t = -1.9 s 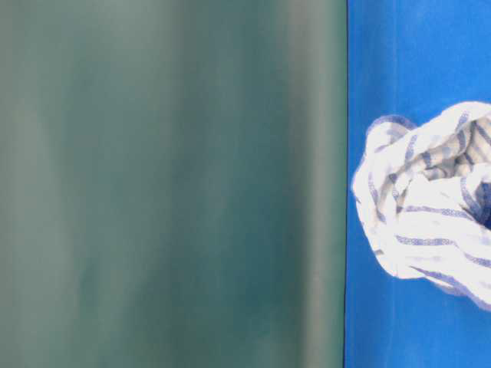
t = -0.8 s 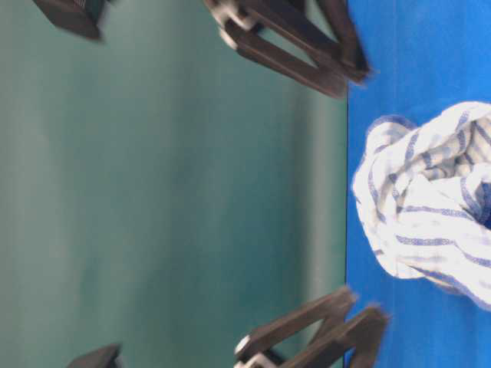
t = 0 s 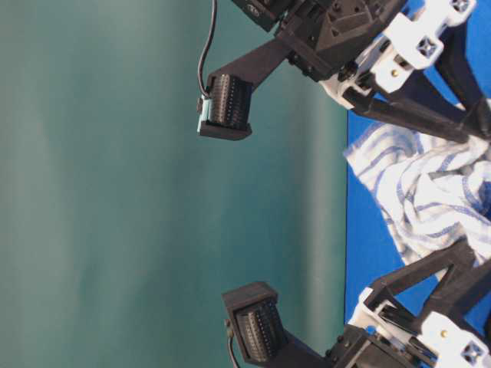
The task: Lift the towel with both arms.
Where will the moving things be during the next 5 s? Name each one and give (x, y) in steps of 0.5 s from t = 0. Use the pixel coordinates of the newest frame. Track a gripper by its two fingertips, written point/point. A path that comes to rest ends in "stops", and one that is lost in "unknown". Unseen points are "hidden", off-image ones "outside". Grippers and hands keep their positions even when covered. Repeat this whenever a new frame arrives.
white towel with blue stripes: (439, 195) (443, 190) (307, 194) (159, 191) (87, 186) (180, 176) (351, 162) (456, 153) (456, 153) (442, 155) (408, 159)
left gripper: (470, 245)/(489, 265) (483, 263)/(489, 265) (254, 265)/(260, 269) outside outside outside outside (272, 233)/(293, 240) (455, 248)/(489, 258) (454, 257)/(459, 272) (375, 265)/(381, 276)
right gripper: (470, 138)/(489, 134) (468, 138)/(474, 135) (239, 130)/(244, 126) outside outside outside outside (283, 62)/(301, 40) (471, 48)/(489, 28) (457, 64)/(458, 48) (373, 73)/(376, 62)

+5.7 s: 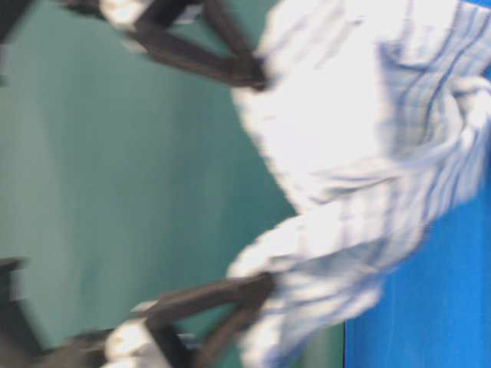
white towel with blue stripes: (361, 165) (242, 182) (124, 200) (190, 200) (380, 188) (453, 184) (453, 184) (453, 183) (453, 181) (401, 204) (262, 220)
left gripper: (267, 278)/(273, 282) outside outside outside (101, 274)/(109, 279) (217, 261)/(236, 280) (365, 241)/(405, 252) (451, 241)/(489, 247) (479, 239)/(489, 243) (367, 262)/(375, 266) outside
right gripper: (259, 85)/(265, 81) outside outside outside (64, 107)/(71, 103) (207, 76)/(219, 68) (376, 38)/(402, 30) (467, 25)/(489, 17) (487, 36)/(489, 33) (382, 70)/(386, 66) outside

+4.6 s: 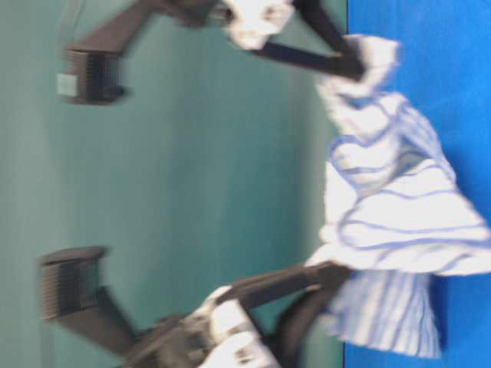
white towel with blue stripes: (390, 209) (234, 222) (78, 236) (19, 238) (89, 220) (355, 172) (447, 176) (447, 176) (447, 176) (434, 181) (408, 190)
left gripper: (341, 267)/(349, 271) outside outside outside outside outside (59, 254)/(66, 268) (234, 250)/(254, 273) (391, 249)/(427, 270) (431, 259)/(461, 281) (376, 264)/(394, 278)
right gripper: (357, 77)/(363, 73) outside outside outside outside outside (62, 106)/(75, 97) (247, 93)/(267, 87) (396, 88)/(427, 82) (433, 98)/(459, 90) (372, 110)/(388, 104)

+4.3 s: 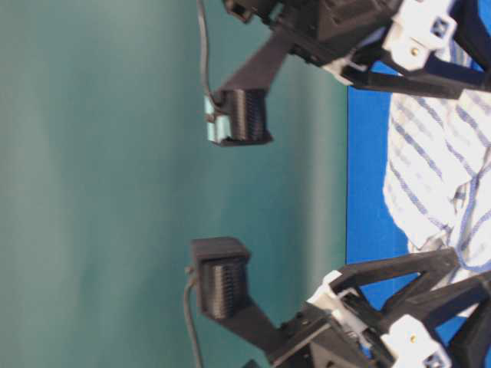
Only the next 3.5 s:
white towel with blue stripes: (447, 176) (420, 186) (393, 195) (292, 208) (108, 218) (30, 215) (66, 197) (249, 138)
left gripper: (456, 257)/(489, 282) (400, 262)/(424, 279) (345, 267)/(357, 277) (176, 300)/(183, 308) (3, 353)/(9, 359) outside outside outside
right gripper: (460, 93)/(489, 84) (400, 104)/(420, 98) (339, 116)/(349, 111) (204, 121)/(209, 117) (48, 120)/(53, 115) outside outside outside

